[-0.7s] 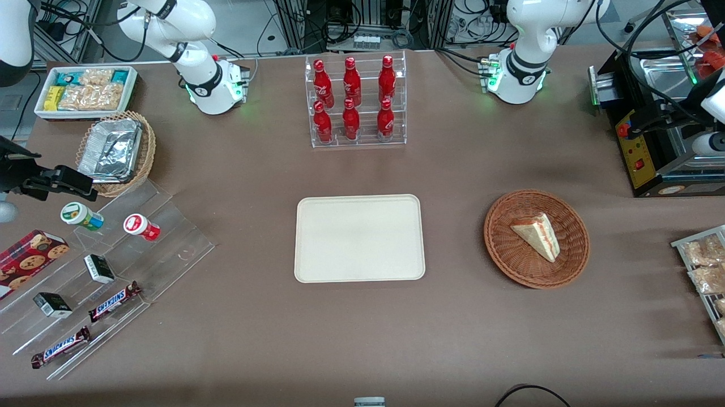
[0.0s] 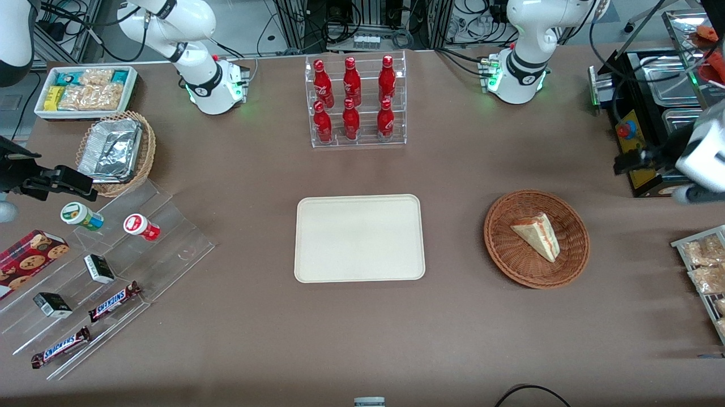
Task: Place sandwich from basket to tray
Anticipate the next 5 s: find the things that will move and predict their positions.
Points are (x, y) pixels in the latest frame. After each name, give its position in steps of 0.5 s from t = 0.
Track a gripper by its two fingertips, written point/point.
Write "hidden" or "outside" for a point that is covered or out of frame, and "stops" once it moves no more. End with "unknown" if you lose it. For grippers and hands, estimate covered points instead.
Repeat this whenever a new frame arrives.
triangular sandwich: (539, 235) (539, 235) (539, 235) (540, 236) (540, 238) (541, 240) (510, 238) (466, 233) (398, 240) (362, 243) (358, 243)
gripper: (616, 171)/(662, 166) (582, 215)/(615, 197) (545, 229)/(571, 210) (535, 229)/(558, 211) (529, 235)/(550, 218) (533, 233)/(541, 227) (542, 217)/(547, 213) (473, 205)/(478, 203) (382, 218)/(388, 217) (356, 223)/(361, 223) (357, 226)/(362, 227)

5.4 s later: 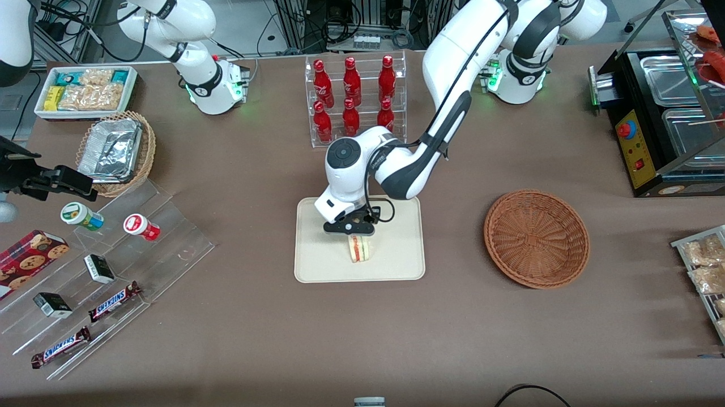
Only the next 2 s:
gripper: (347, 225)/(367, 226) (365, 213)/(401, 208) (445, 203)/(483, 188) (533, 186)/(575, 171) (604, 157)/(649, 149)

